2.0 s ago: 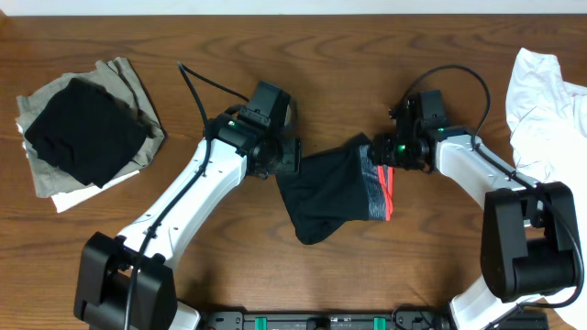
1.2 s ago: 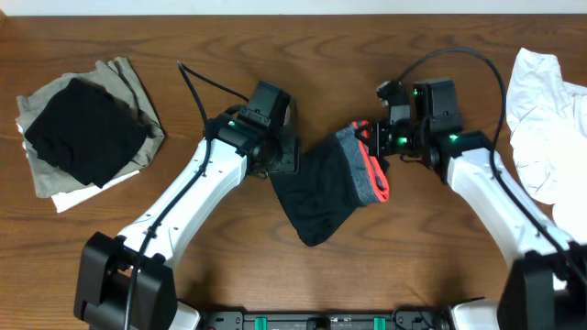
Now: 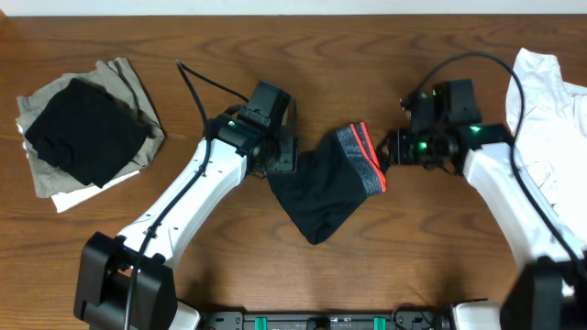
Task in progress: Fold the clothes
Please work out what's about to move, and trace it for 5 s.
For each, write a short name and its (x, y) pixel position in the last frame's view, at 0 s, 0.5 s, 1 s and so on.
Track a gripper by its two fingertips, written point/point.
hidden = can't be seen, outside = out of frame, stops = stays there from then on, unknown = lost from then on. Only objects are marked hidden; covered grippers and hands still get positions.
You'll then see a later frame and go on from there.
black boxer briefs with red-grey waistband: (327, 181) (327, 181) (327, 179) (333, 171) (344, 168) (351, 168) (351, 168) (345, 167) (340, 167) stops
robot's left gripper: (268, 158)/(296, 159) (265, 157)/(292, 158) (264, 157)/(292, 158) (264, 157)/(292, 158) (264, 158)/(291, 159) (273, 137)/(299, 138) (298, 131)/(317, 133) (295, 190)/(313, 190) (294, 219)/(307, 220) (274, 155)/(309, 159) (292, 122)/(324, 129)
robot's right gripper: (378, 150)/(395, 151) (367, 179)/(385, 179) (367, 185)/(367, 185) (375, 137)/(375, 137) (397, 162)/(408, 160) (407, 153)/(422, 153) (382, 180)/(393, 179) (368, 165)/(391, 163) (371, 163)/(396, 162) (378, 146)/(406, 142) (377, 162)/(404, 158)

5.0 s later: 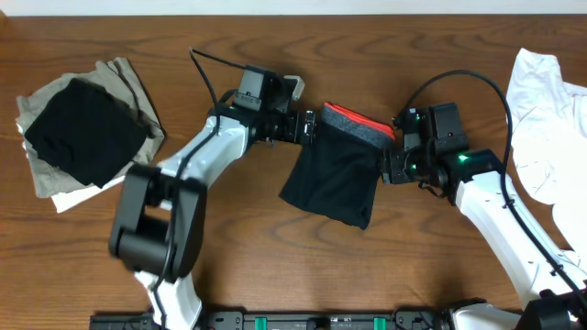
black boxer briefs with red-grey waistband: (338, 167) (339, 167) (342, 172) (330, 172) (304, 170) (300, 180) (300, 179) (298, 178) (298, 172) (299, 168) (286, 166)
robot's left gripper: (292, 122)/(324, 129) (309, 130)/(334, 134) (337, 156)/(346, 157) (321, 151)/(324, 151) (281, 169)/(285, 167) (271, 158)/(293, 144) (268, 152)/(294, 137) (275, 148)/(306, 138) (275, 149)/(308, 140) (287, 144)/(299, 142) (280, 147)/(281, 146)
robot's right gripper: (377, 162)/(404, 158) (375, 163)/(402, 160) (375, 163)/(402, 160) (375, 165)/(403, 162) (375, 165)/(403, 162) (375, 166)/(403, 163) (375, 167)/(403, 164) (351, 149)/(375, 144) (328, 145)/(347, 141) (326, 145)/(346, 141) (335, 155)/(356, 151)

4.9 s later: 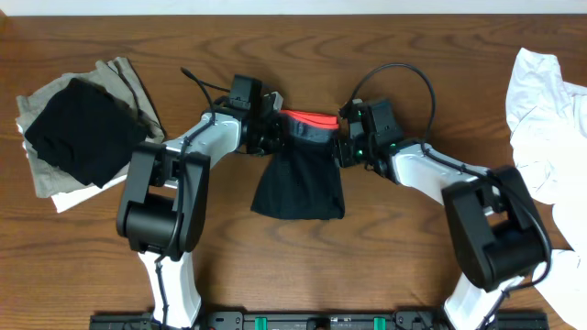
black boxer briefs with red-grey waistband: (301, 168) (229, 158) (178, 147) (147, 130) (120, 116) (100, 108) (91, 108) (89, 113) (87, 117) stops
robot's left gripper: (289, 145)/(290, 145) (204, 128)/(204, 127) (158, 111)/(159, 111) (133, 82)/(134, 82) (86, 84)/(87, 83) (54, 85)/(55, 85) (32, 101)/(40, 94) (7, 120)/(36, 89) (54, 93)/(59, 87) (89, 126)/(99, 107) (66, 82)/(80, 64)
robot's right gripper: (328, 149)/(349, 145) (363, 144)/(388, 138) (369, 156)/(395, 150) (372, 161)/(399, 156) (375, 163)/(403, 157) (376, 164)/(404, 159) (375, 165)/(404, 159) (375, 166)/(405, 161) (375, 166)/(405, 161) (376, 169)/(405, 163) (370, 168)/(410, 160)

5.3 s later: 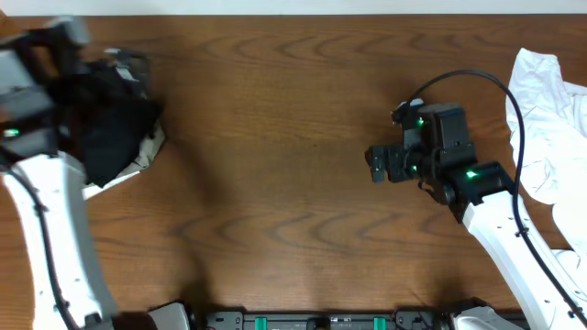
robot's left gripper: (121, 74)/(164, 62) (177, 106)/(226, 108) (161, 145)/(215, 151) (156, 180)/(212, 189) (156, 180)/(212, 189) (156, 180)/(212, 189) (156, 180)/(212, 189) (156, 181)/(212, 189) (156, 181)/(212, 189) (156, 181)/(212, 189) (162, 192)/(215, 200)
robot's right gripper: (366, 151)/(409, 142) (386, 139)/(430, 136) (419, 171)/(472, 170) (424, 210)/(473, 215) (425, 229)/(474, 235) (431, 234)/(480, 240) (438, 205)/(492, 203) (416, 187)/(466, 181) stops

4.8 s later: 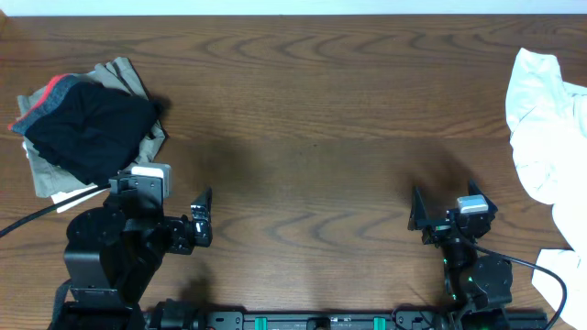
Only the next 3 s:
robot's left gripper: (156, 181)/(212, 189) (170, 216)/(220, 224) (178, 229)/(224, 235) (168, 196)/(215, 199) (164, 185)/(213, 188) stops

